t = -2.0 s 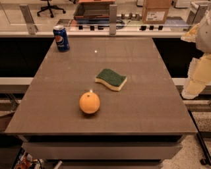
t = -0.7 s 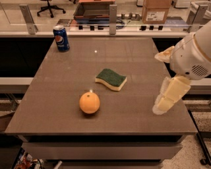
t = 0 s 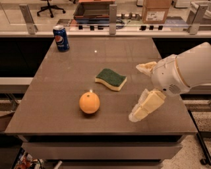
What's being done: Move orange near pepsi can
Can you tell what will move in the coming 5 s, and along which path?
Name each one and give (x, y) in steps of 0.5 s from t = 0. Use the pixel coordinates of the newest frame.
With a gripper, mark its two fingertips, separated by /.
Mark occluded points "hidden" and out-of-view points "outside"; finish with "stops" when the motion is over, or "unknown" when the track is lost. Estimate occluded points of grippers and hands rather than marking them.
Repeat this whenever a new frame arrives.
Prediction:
orange: (90, 103) (90, 103) (90, 103) (90, 103) (90, 103) (90, 103) (90, 103) (89, 103) (88, 102) (87, 101) (85, 93)
white gripper with yellow fingers: (131, 119)/(136, 67) (122, 121)/(126, 69) (116, 122)/(122, 70) (104, 126)/(109, 74) (94, 128)/(99, 77) (87, 124)/(93, 80) (80, 121)/(87, 84) (78, 112)/(82, 90) (77, 110)/(81, 92) (76, 109)/(79, 92) (73, 101)/(77, 84)

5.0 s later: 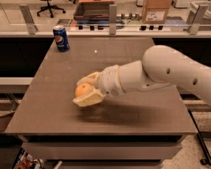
orange: (85, 93) (79, 74) (75, 59) (76, 54) (75, 51) (73, 46) (72, 42) (71, 41) (74, 42) (77, 45) (78, 48)
white gripper with yellow fingers: (73, 101)/(77, 84) (68, 80)/(74, 65) (63, 63)/(72, 50) (64, 57)/(73, 45) (63, 54)/(71, 42) (61, 49)/(70, 38) (61, 45)/(69, 35) (61, 43)/(69, 33) (64, 44)/(71, 34) (67, 46)/(74, 37) (68, 50)/(75, 41)

